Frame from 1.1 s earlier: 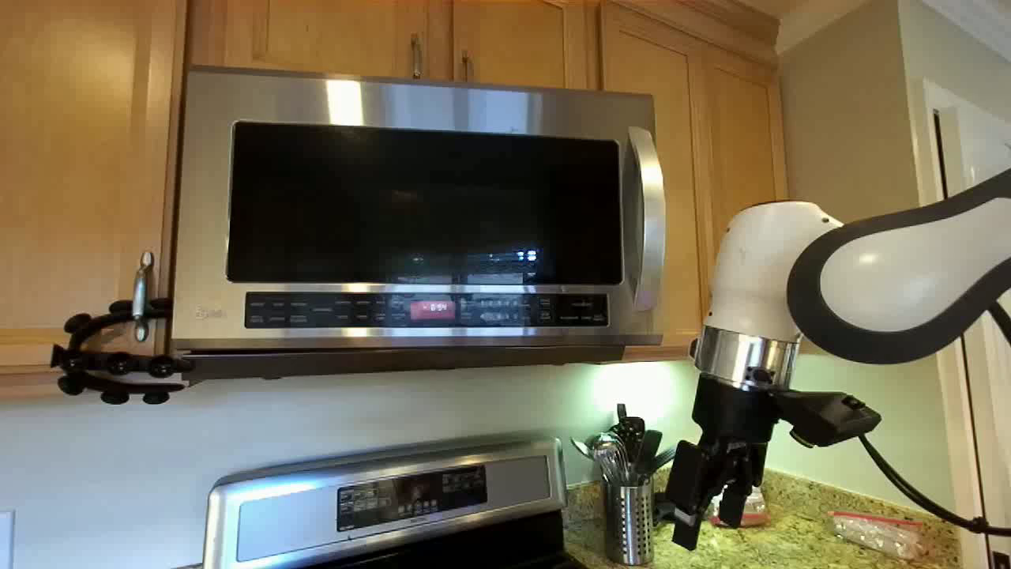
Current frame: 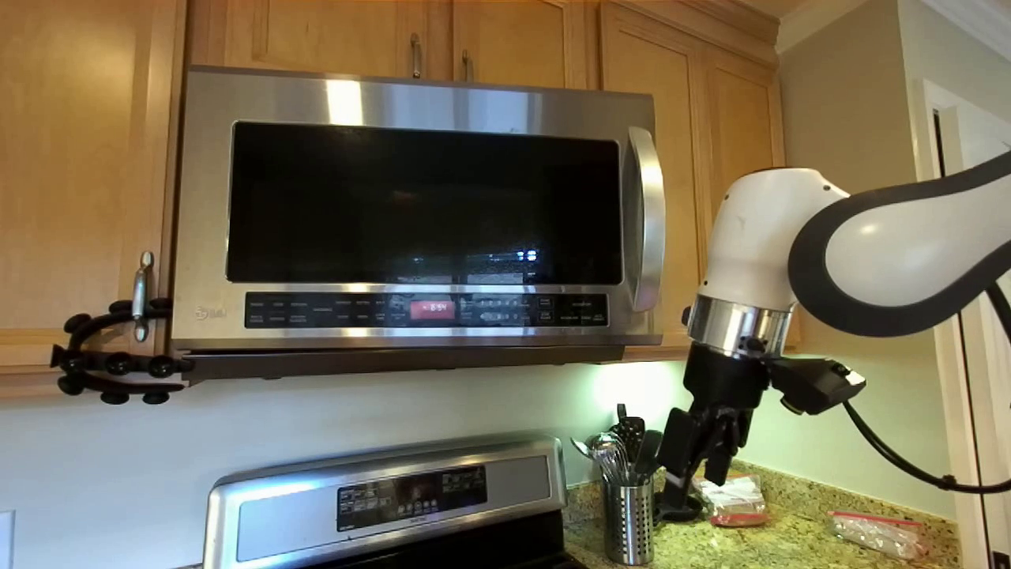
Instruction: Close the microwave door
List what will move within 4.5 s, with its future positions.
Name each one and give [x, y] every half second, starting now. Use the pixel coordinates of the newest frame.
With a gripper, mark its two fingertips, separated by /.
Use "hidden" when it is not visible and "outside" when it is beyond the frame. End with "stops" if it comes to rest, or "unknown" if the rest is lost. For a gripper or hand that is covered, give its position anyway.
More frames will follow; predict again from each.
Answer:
black robot gripper: [671, 503]/[714, 480] [661, 413]/[688, 399] [650, 331]/[662, 326] [630, 310]/[639, 311] [613, 311]/[621, 312] [607, 313]/[614, 315] [600, 316]/[608, 318] [597, 318]/[605, 319] [596, 337]/[607, 338] [609, 371]/[626, 372]

